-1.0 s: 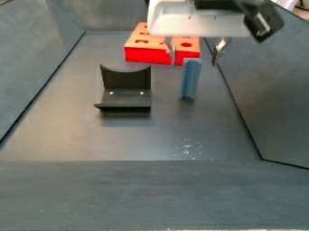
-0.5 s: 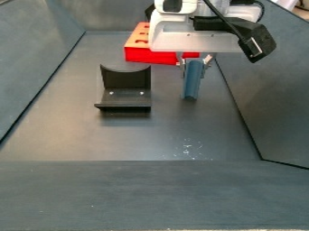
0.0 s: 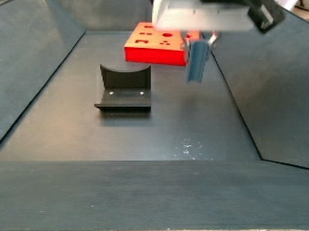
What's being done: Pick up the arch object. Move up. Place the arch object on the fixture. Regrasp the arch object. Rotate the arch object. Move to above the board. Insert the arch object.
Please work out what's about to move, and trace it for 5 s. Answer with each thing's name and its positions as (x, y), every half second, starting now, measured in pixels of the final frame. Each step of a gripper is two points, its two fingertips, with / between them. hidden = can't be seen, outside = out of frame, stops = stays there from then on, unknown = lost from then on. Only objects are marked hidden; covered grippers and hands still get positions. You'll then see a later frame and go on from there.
blue arch block: (197, 61) (202, 38) (207, 19) (210, 6) (212, 1) hidden hidden hidden (157, 5) (152, 13) (145, 11)
gripper: (187, 60)/(203, 60) (192, 36)/(208, 36) (197, 12)/(214, 11) outside outside outside outside outside outside (145, 8)/(158, 8) (140, 11)/(152, 12)

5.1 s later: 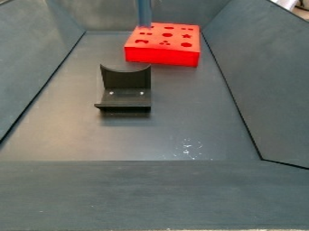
blue arch block: (144, 11) (138, 14) (133, 18) (131, 20) (133, 20) (137, 21) (139, 23) (140, 25) (142, 28) (143, 34) (147, 36)
gripper: (137, 5)/(150, 5) (132, 6)/(144, 7) (128, 9)/(140, 10) (124, 17)/(136, 18) (127, 17)/(139, 18) (131, 18)/(144, 19) (133, 20)/(145, 21) (134, 22)/(146, 22) (136, 24)/(148, 25) (137, 32)/(149, 33) (142, 34)/(153, 34)

